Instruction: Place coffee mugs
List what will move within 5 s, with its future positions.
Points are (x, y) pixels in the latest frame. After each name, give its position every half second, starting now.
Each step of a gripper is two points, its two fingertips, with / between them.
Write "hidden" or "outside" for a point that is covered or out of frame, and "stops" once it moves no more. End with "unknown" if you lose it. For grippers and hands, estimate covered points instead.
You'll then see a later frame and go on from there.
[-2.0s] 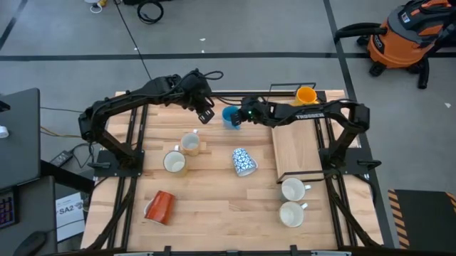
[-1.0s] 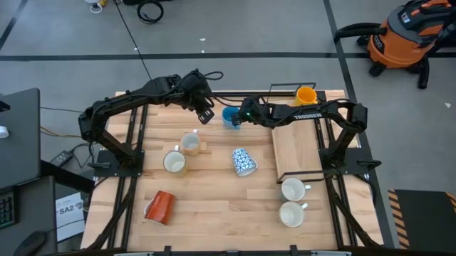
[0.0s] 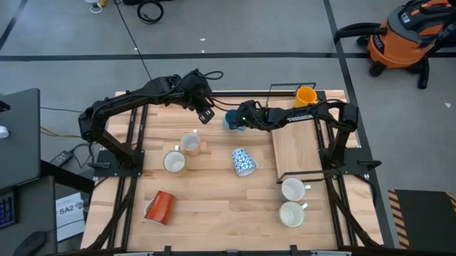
blue mug: (233, 119) (239, 118) (256, 111) (274, 105) (280, 103) (282, 102) stops
robot's right gripper: (238, 117)/(241, 116) (241, 116)/(243, 115) (262, 108)/(263, 107) (282, 101)/(283, 101) (288, 99)/(290, 98) (287, 98)/(288, 97) (288, 95)/(290, 94) (288, 94)/(290, 93) (288, 93)/(293, 91) (287, 92)/(293, 90) (278, 96)/(283, 94)

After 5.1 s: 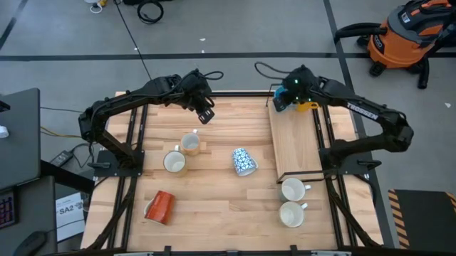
teal and white mug: (293, 190) (293, 190) (293, 190) (293, 190) (293, 190) (293, 190) (294, 191) (296, 193) (298, 195) (304, 195) (305, 190)
robot's right gripper: (277, 98)/(281, 95) (268, 136)/(271, 131) (284, 180)/(285, 174) (300, 185)/(303, 180) (302, 186)/(306, 181) (302, 186)/(306, 181) (302, 189)/(306, 184) (303, 188)/(305, 186) (306, 186)/(307, 186) (312, 186)/(313, 185) (315, 180)/(316, 179)

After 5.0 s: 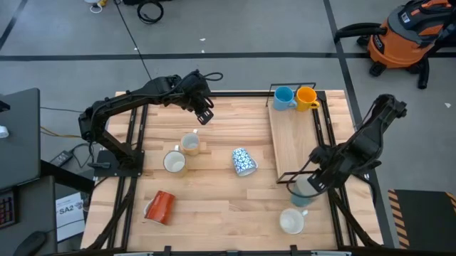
teal and white mug: (305, 190) (306, 189) (286, 144) (298, 125) (305, 118) stops
robot's right gripper: (315, 181)/(316, 180) (316, 178)/(316, 178) (298, 140)/(298, 140) (313, 126)/(314, 126) (319, 116)/(320, 117) (318, 113)/(320, 113) (315, 114)/(317, 114) (316, 114)/(318, 114) (315, 114)/(317, 114) (316, 112)/(319, 113) (315, 111)/(321, 113)

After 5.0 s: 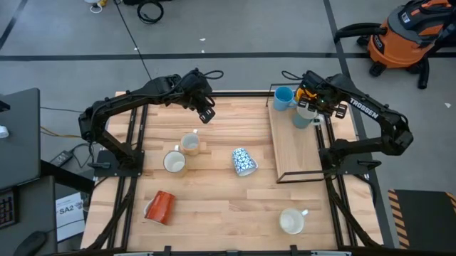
pale yellow and white mug: (175, 162) (175, 162) (175, 162) (175, 162) (175, 162) (175, 162) (175, 162) (175, 162) (176, 165) (178, 169) (193, 184)
robot's left gripper: (208, 104)/(210, 108) (208, 108)/(210, 112) (211, 130)/(212, 134) (197, 143)/(199, 148) (168, 151)/(171, 155) (162, 163)/(167, 166) (155, 165)/(160, 166) (161, 165)/(166, 166) (164, 166)/(168, 167) (166, 168)/(167, 168) (184, 176)/(185, 176)
robot's right gripper: (315, 111)/(321, 113) (316, 111)/(324, 113) (323, 110)/(331, 112) (316, 114)/(323, 115) (291, 114)/(297, 114) (276, 128)/(282, 126) (263, 132)/(267, 128) stops

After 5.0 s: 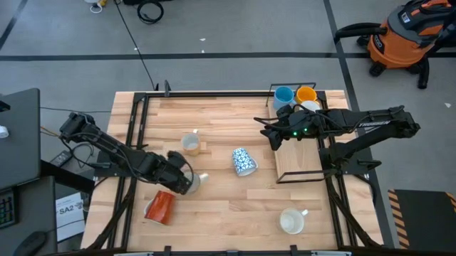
pale yellow and white mug: (192, 183) (212, 185) (227, 169) (243, 144) (242, 132) stops
robot's left gripper: (183, 175)/(183, 175) (207, 173)/(207, 173) (221, 157)/(221, 158) (240, 131)/(240, 131) (240, 120)/(240, 121) (237, 120)/(237, 120) (237, 120)/(237, 122) (237, 117)/(238, 122) (232, 110)/(234, 116) (213, 126)/(215, 133) (210, 146)/(211, 153)
robot's right gripper: (261, 132)/(265, 127) (261, 132)/(265, 127) (265, 130)/(269, 126) (270, 123)/(273, 118) (270, 123)/(273, 118) (269, 123)/(272, 119) (268, 123)/(272, 119) (268, 123)/(272, 119) (268, 123)/(271, 118) (262, 116)/(265, 110) (242, 112)/(245, 105)

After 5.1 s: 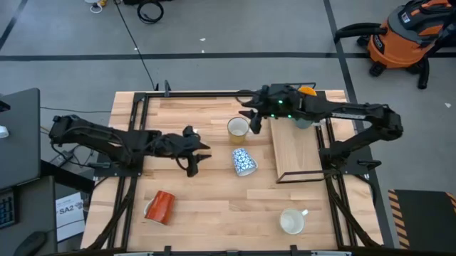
pale yellow and white mug: (239, 130) (239, 130) (239, 130) (239, 130) (239, 130) (241, 131) (254, 126) (279, 120) (285, 120) (285, 120) (284, 116)
robot's right gripper: (239, 112)/(241, 106) (235, 113)/(238, 107) (235, 118)/(237, 112) (236, 121)/(238, 115) (239, 121)/(240, 118) (242, 120)/(242, 119) (255, 117)/(256, 116) (284, 111)/(285, 111) (292, 112)/(293, 111) (291, 111)/(292, 110) (291, 108)/(292, 107)

